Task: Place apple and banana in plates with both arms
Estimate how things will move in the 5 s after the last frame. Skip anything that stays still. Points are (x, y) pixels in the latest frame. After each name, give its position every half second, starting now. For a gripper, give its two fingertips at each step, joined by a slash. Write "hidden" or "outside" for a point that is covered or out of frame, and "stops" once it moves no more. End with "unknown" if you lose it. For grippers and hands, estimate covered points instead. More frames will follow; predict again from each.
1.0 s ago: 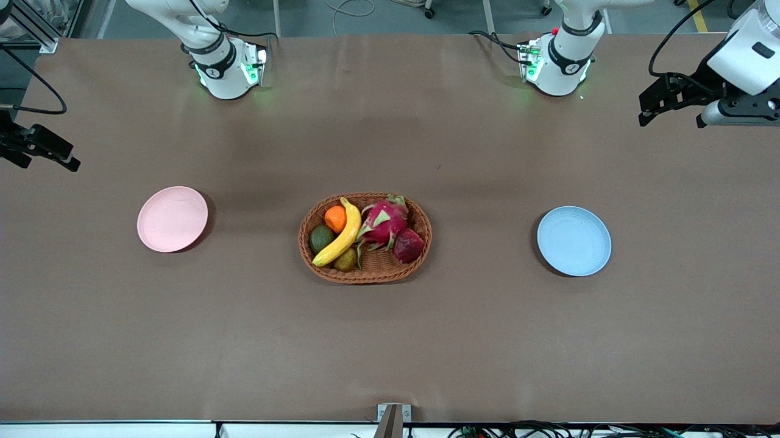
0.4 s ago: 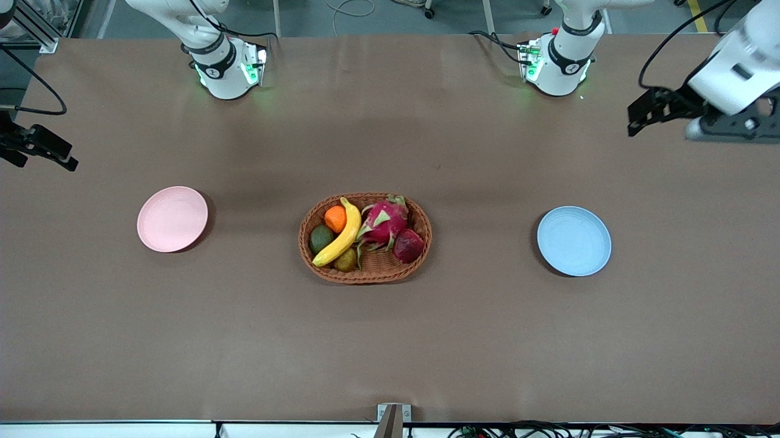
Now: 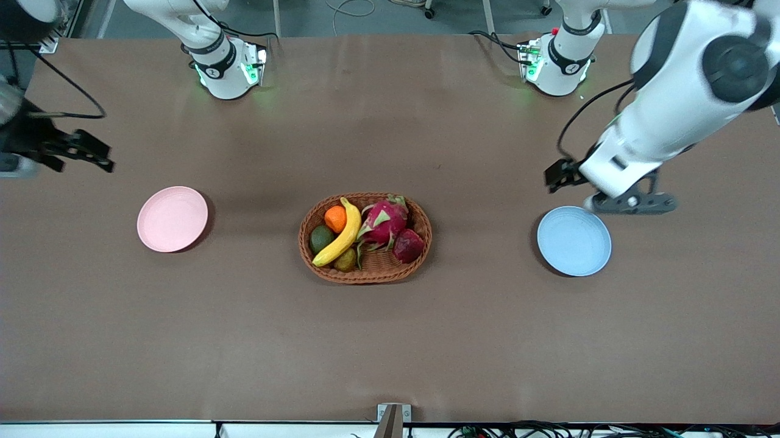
yellow banana: (341, 235) (341, 235) (341, 235) (341, 235) (341, 235) (341, 235) (342, 235) (342, 235) (342, 236) (328, 228) (257, 229)
dark red apple: (408, 246) (408, 246) (408, 246) (407, 247) (407, 247) (408, 248) (472, 245) (535, 242) (575, 238) (568, 240) (560, 229)
robot's left gripper: (555, 187)/(600, 188) (466, 226)/(502, 216) (407, 249)/(434, 232) (398, 253)/(420, 232) (400, 254)/(416, 238) (403, 257)/(416, 243) (464, 258)/(480, 242) (545, 254)/(563, 241) (572, 248)/(591, 237) (562, 248)/(581, 237) (572, 253)/(603, 235)
robot's right gripper: (63, 168)/(109, 168) (181, 204)/(221, 207) (261, 211)/(296, 217) (296, 222)/(325, 232) (320, 231)/(345, 245) (324, 233)/(346, 246) (329, 234)/(349, 248) (332, 237)/(349, 249) (337, 241)/(348, 248) (333, 234)/(344, 240) (253, 230)/(267, 234)

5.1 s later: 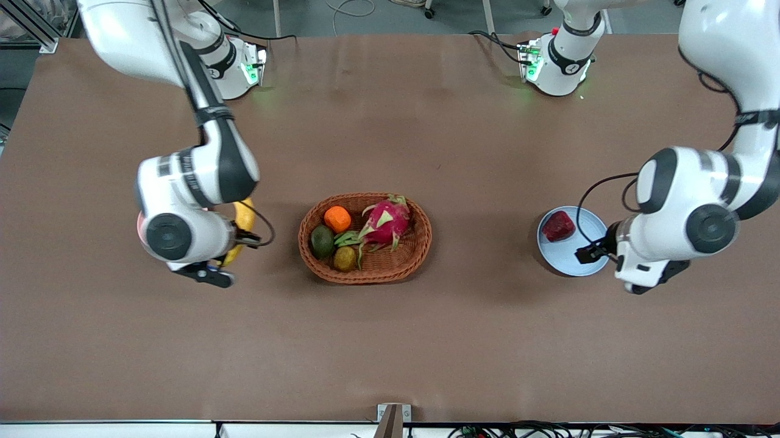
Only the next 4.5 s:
yellow banana: (239, 230) (191, 218) (163, 213) (170, 217) stops
robot's left gripper: (581, 252)/(613, 233) (637, 227)/(680, 213) (663, 157)/(718, 151) (646, 128)/(699, 125) (636, 125)/(688, 123) stops
robot's right gripper: (234, 230)/(248, 234) (173, 216)/(186, 217) (164, 215)/(177, 215) (166, 222)/(178, 222) (169, 217)/(181, 218) (139, 215)/(171, 217) (39, 200)/(85, 204) (10, 201)/(60, 205) (1, 193)/(51, 198) (12, 155)/(61, 160)

